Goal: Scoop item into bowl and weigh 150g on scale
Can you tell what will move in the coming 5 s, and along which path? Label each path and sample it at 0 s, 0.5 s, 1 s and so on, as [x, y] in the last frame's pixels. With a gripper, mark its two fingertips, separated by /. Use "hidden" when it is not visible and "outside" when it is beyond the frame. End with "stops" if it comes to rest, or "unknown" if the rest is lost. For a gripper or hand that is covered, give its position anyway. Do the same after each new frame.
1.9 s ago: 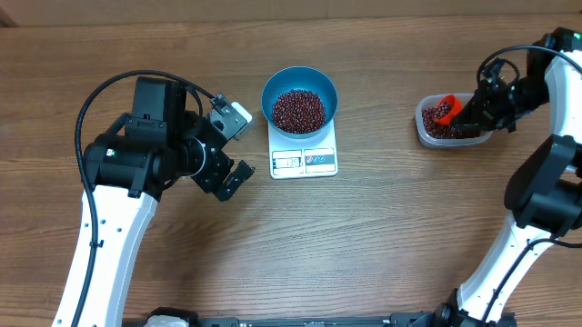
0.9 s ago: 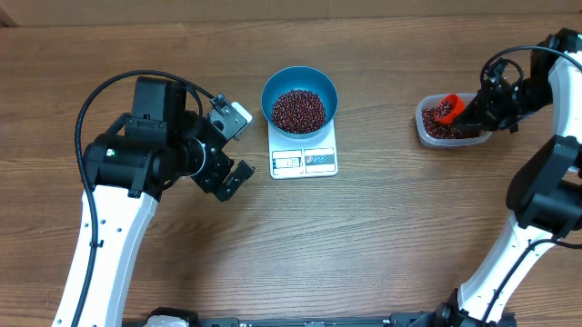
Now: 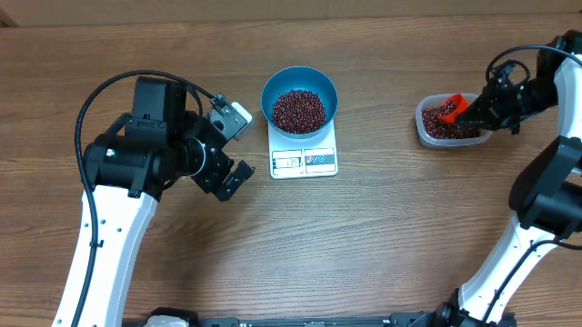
orange scoop with blue handle tip: [465, 111] [465, 107] [462, 100] [458, 92] [428, 93] [391, 96] [366, 97] [342, 104] [319, 108] [321, 100] [321, 96]
robot's right gripper: [458, 122]/[458, 122] [458, 117]/[458, 117] [455, 113]/[455, 113] [452, 105]/[452, 105] [435, 99]/[435, 99] [389, 108]/[389, 108] [365, 110]/[365, 110] [342, 118]/[342, 118] [324, 124]/[324, 124] [327, 114]/[327, 114] [327, 110]/[327, 110]

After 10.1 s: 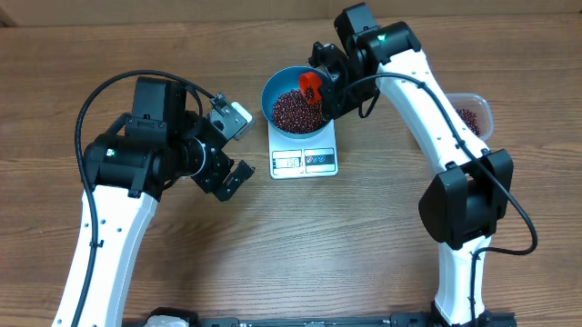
orange scoop with blue handle tip: [323, 94] [321, 98] [324, 100] [366, 94] [437, 92] hidden hidden hidden [495, 103] [430, 173] [410, 186]
robot's right gripper: [328, 108]/[328, 108] [325, 113]/[325, 113] [320, 121]/[320, 121] [368, 105]/[368, 105] [451, 112]/[451, 112] [484, 121]/[484, 121] [476, 119]/[477, 119] [478, 110]/[478, 110] [495, 144]/[495, 144] [408, 201]/[408, 201] [396, 205]/[396, 205]

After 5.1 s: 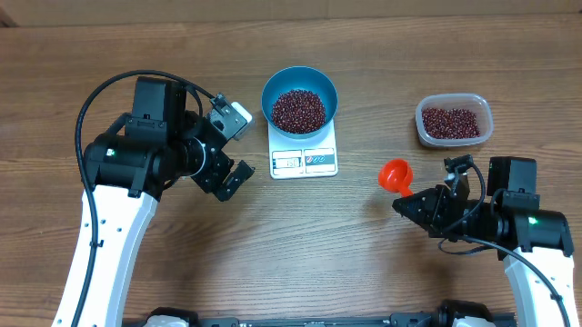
orange scoop with blue handle tip: [406, 188] [403, 193] [398, 209] [388, 210] [386, 213] [392, 213] [398, 212] stops
robot's right gripper: [396, 205]/[396, 205] [393, 213]/[393, 213] [389, 226]/[389, 226] [379, 225]/[379, 225] [375, 222]/[387, 237] [384, 221]/[409, 250] [415, 192]/[447, 223] [410, 192]/[442, 223] [414, 186]/[449, 211] [431, 201]/[472, 219] [434, 198]/[475, 207]

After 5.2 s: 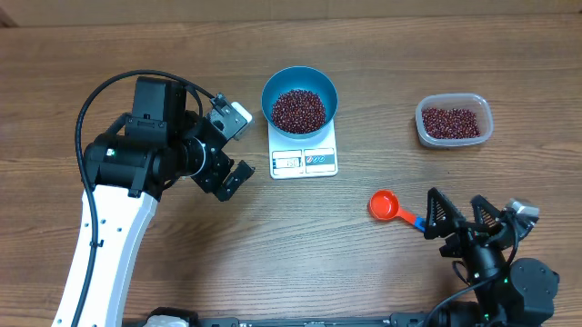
robot's right gripper: [433, 191]/[473, 197] [430, 183]/[470, 184] [426, 181]/[466, 181] [420, 182]/[459, 181] stops

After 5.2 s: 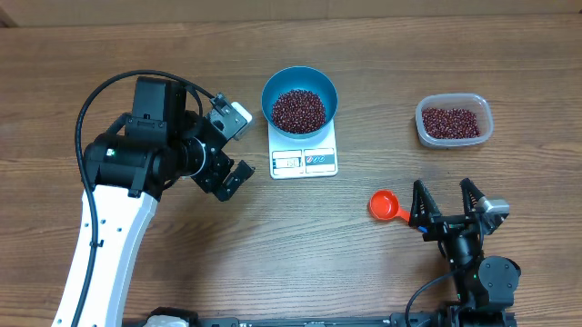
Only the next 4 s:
robot's left gripper: [214, 137]/[251, 170] [214, 137]/[251, 170] [214, 137]/[251, 170] [212, 148]/[249, 178] [183, 173]/[230, 187] [144, 206]/[201, 216] [123, 227]/[185, 230] [118, 271]/[183, 269] [135, 248]/[194, 248]

